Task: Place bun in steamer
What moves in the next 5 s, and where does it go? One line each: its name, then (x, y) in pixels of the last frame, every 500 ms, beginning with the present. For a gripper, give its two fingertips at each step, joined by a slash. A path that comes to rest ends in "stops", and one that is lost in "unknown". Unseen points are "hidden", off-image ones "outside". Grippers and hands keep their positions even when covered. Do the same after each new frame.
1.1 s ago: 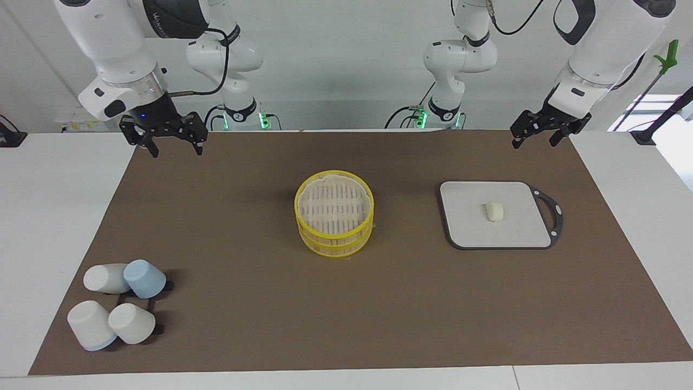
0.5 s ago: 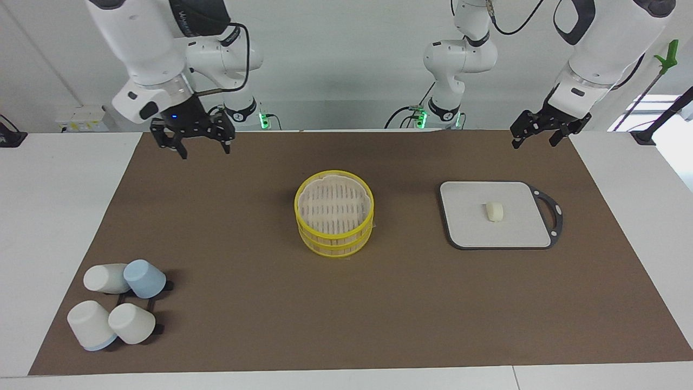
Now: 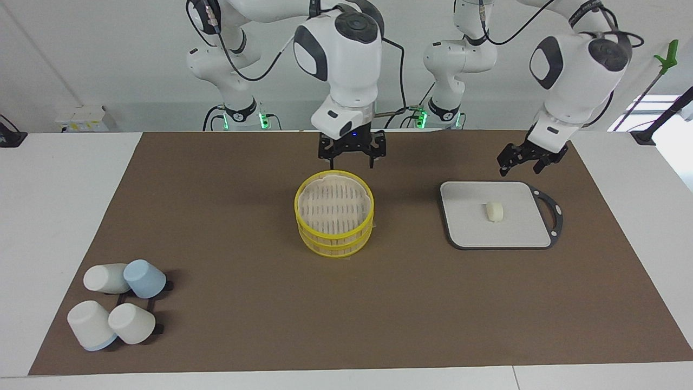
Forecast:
yellow-rimmed steamer lid: (335, 207) (335, 207) (335, 207) (335, 207) (335, 207) (327, 203) (289, 196) (218, 211) (186, 224) (188, 223) (209, 220)
small white bun: (495, 212) (495, 212) (495, 212) (495, 212) (494, 213) (496, 204) (467, 193) (408, 193) (340, 209) stops
robot's left gripper: (506, 171)/(538, 169) (481, 205)/(508, 202) (479, 210)/(506, 209) (480, 213)/(503, 213) (485, 215)/(498, 214) (489, 207)/(503, 206) (462, 197)/(476, 194) (357, 195)/(370, 191) (332, 217)/(344, 213) (329, 217)/(355, 208) (418, 185)/(448, 175)
robot's right gripper: (329, 167)/(366, 166) (345, 191)/(378, 189) (353, 190)/(383, 186) (357, 197)/(378, 194) (361, 197)/(374, 195) (368, 197)/(371, 196) (333, 187)/(336, 187) (223, 205)/(227, 204) (233, 204)/(236, 203) (232, 204)/(236, 202) (284, 200)/(287, 200)

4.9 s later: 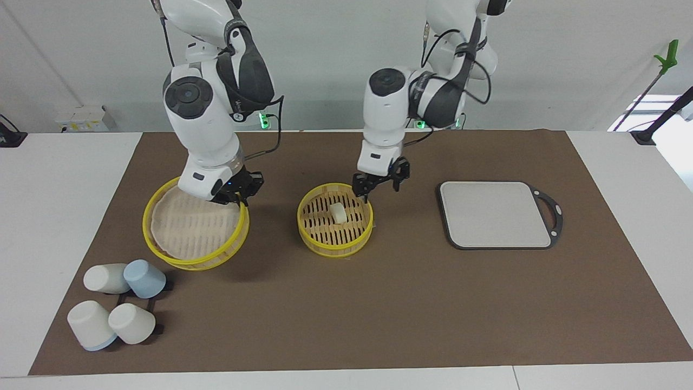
yellow-rimmed steamer lid: (196, 222) (322, 196) (335, 210) stops
robot's left gripper: (405, 189)/(435, 178) (487, 170)/(521, 164) (507, 154)/(542, 150) (507, 150)/(541, 147) (511, 148)/(545, 144) (512, 146)/(546, 143) (512, 145)/(546, 142) (512, 148)/(546, 145) (514, 145)/(549, 142) stops
robot's right gripper: (271, 203)/(275, 202) (371, 186)/(375, 185) (368, 201)/(373, 200) (370, 202)/(374, 202) (368, 196)/(371, 195) (364, 195)/(370, 194) (349, 195)/(379, 193) (328, 199)/(362, 200) (195, 148)/(235, 149) (182, 138)/(222, 137) (168, 147)/(208, 144)

